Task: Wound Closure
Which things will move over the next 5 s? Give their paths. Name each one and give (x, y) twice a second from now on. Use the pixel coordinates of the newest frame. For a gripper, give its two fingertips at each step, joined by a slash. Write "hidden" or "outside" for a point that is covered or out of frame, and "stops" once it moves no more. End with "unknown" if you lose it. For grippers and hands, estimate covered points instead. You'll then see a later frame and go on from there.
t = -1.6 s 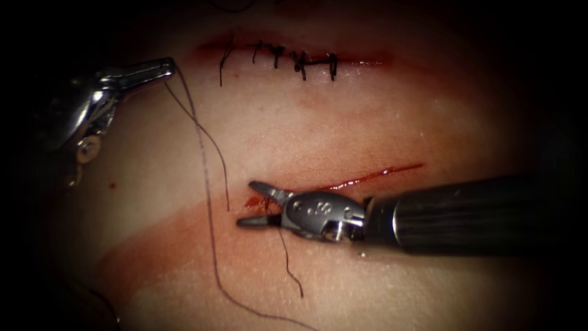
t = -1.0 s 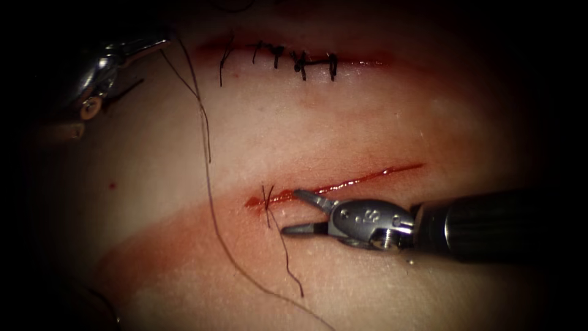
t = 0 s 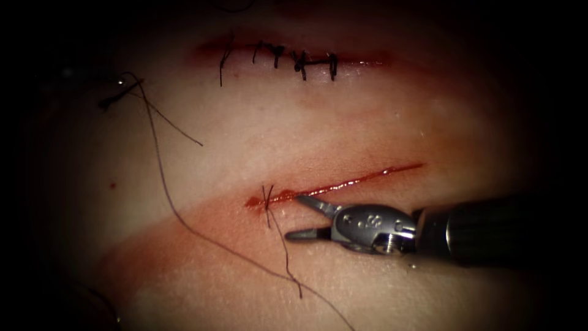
long black suture thread: (187, 224) (180, 240) (174, 253) (169, 255) (164, 256) stops
short black suture tail: (289, 271) (289, 272) (289, 272) (289, 272) (289, 272) (289, 272) (290, 273) (293, 274) (272, 256) (265, 246) (262, 239)
left gripper: (108, 44)/(124, 82) (152, 68)/(152, 124) (193, 96)/(180, 164) (220, 137)/(212, 194) (247, 178)/(244, 224) (272, 216)/(272, 254) (293, 242)/(290, 275) (309, 255)/(306, 284) (285, 252)/(285, 263) (276, 244)/(277, 251) (271, 234)/(272, 242)
right gripper: (299, 198)/(285, 236) (297, 200)/(284, 239) (299, 201)/(286, 241) (313, 201)/(300, 241) (328, 200)/(313, 240) (337, 199)/(323, 240) (337, 199)/(323, 240) (334, 201)/(320, 242) (330, 192)/(317, 232) (307, 191)/(297, 231) (279, 193)/(272, 232)

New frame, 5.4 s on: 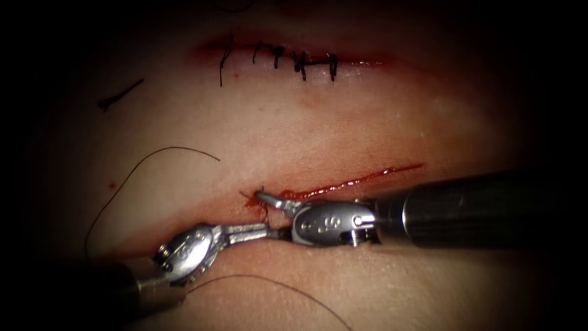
short black suture tail: (260, 233) hidden hidden hidden hidden hidden (243, 242) (187, 202) (190, 114) (207, 108) (208, 128)
left gripper: (266, 227)/(267, 234) (266, 231)/(267, 239) (266, 235)/(267, 243) (269, 237)/(269, 245) (271, 238)/(271, 246) (272, 238)/(272, 246) (257, 240)/(257, 248) (201, 200)/(202, 208) (203, 106)/(205, 113) (214, 91)/(224, 121) (202, 115)/(211, 155)
right gripper: (256, 194)/(252, 233) (240, 196)/(238, 235) (225, 198)/(225, 238) (221, 198)/(221, 239) (219, 195)/(219, 239) (214, 211)/(216, 219) (223, 191)/(213, 233) (292, 207)/(282, 246) (303, 210)/(292, 250) stops

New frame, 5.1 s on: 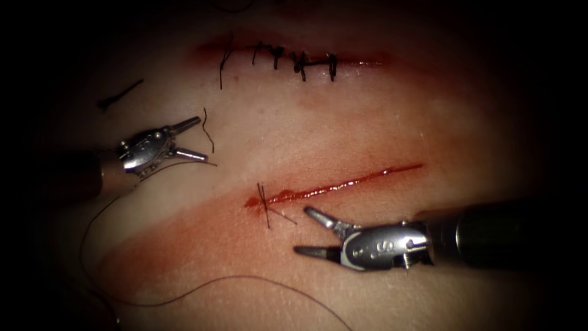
long black suture thread: (158, 261) (158, 261) (158, 261) (158, 261) (160, 263) (212, 238) (273, 164) (289, 124) (287, 120) (289, 124) (275, 120)
left gripper: (198, 120)/(207, 159) (164, 109)/(171, 151) (200, 192)/(202, 234) (237, 260)/(236, 299) (280, 272)/(280, 293) (292, 228)/(292, 238) (322, 81)/(322, 89) outside outside outside outside
right gripper: (305, 210)/(294, 249) (305, 208)/(294, 248) (312, 207)/(301, 248) (320, 207)/(308, 248) (333, 209)/(320, 249) (360, 204)/(346, 245) (393, 200)/(378, 239) (401, 200)/(385, 240) (390, 207)/(374, 246) (388, 209)/(372, 248) (383, 209)/(368, 248)

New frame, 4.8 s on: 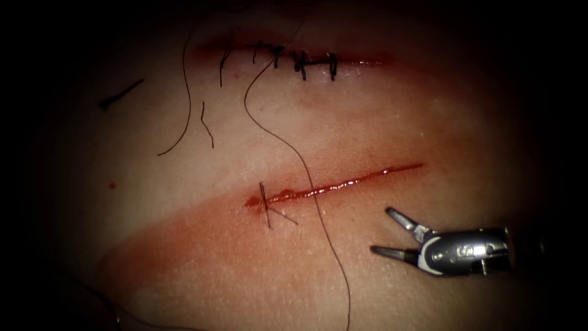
long black suture thread: (262, 124) (294, 115) (294, 115) (294, 115) (294, 115) (304, 117) (313, 119) (295, 122) (275, 113) (277, 117) (286, 124)
left gripper: outside (254, 17)/(266, 80) (271, 164)/(279, 227) (315, 225)/(322, 279) (334, 228)/(340, 279) (337, 219)/(341, 252) (341, 210)/(342, 224) (370, 127)/(370, 133) outside outside outside
right gripper: (386, 210)/(370, 249) (379, 208)/(365, 247) (378, 208)/(362, 247) (400, 205)/(384, 246) (395, 210)/(379, 249) (397, 212)/(380, 251) (399, 214)/(382, 254) (390, 216)/(373, 256) (383, 219)/(366, 258) (379, 221)/(363, 260) (375, 222)/(359, 261)

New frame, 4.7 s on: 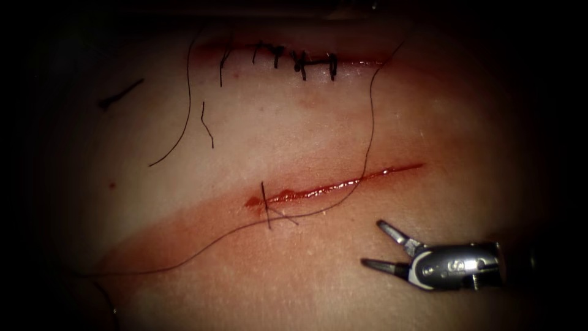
long black suture thread: (280, 124) (289, 124) (298, 124) (304, 124) (307, 124) (308, 108) (300, 84) (287, 64) (293, 57) (299, 55) (299, 55)
curved suture needle: (110, 303) (110, 303) (110, 303) (110, 303) (110, 303) (139, 295) (196, 257) (259, 201) (304, 171) (329, 156) (329, 156)
left gripper: outside outside outside (232, 197)/(234, 255) (249, 196)/(250, 217) (331, 145)/(332, 152) outside outside outside outside (354, 42)/(367, 112)
right gripper: (378, 222)/(361, 261) (374, 222)/(357, 261) (370, 222)/(353, 262) (367, 223)/(351, 262) (367, 223)/(351, 263) (365, 225)/(349, 265) (363, 225)/(346, 265) (361, 225)/(345, 265) (359, 225)/(343, 265) (356, 225)/(340, 265) (371, 212)/(353, 252)

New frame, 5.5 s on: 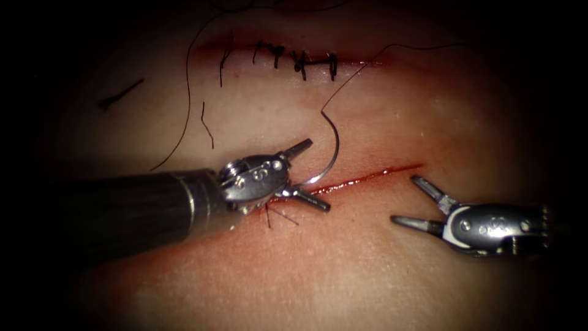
long black suture thread: (299, 55) (299, 55) (299, 55) (299, 55) (299, 55) (304, 57) (312, 61) (318, 65) (325, 68) (328, 71) (329, 72)
left gripper: (311, 142)/(329, 208) (311, 149)/(317, 190) (305, 143)/(312, 194) (315, 151)/(329, 193) (319, 157)/(333, 185) (320, 159)/(331, 181) (317, 161)/(326, 180) (310, 163)/(316, 177) (303, 164)/(307, 175) (306, 166)/(310, 177) (308, 169)/(311, 179)
right gripper: (413, 177)/(391, 219) (404, 146)/(389, 188) (395, 145)/(381, 188) (408, 148)/(395, 190) (408, 151)/(395, 193) (403, 153)/(390, 196) (400, 147)/(384, 187) (395, 136)/(375, 170) (390, 125)/(366, 154) (367, 122)/(340, 150) (347, 122)/(320, 147)

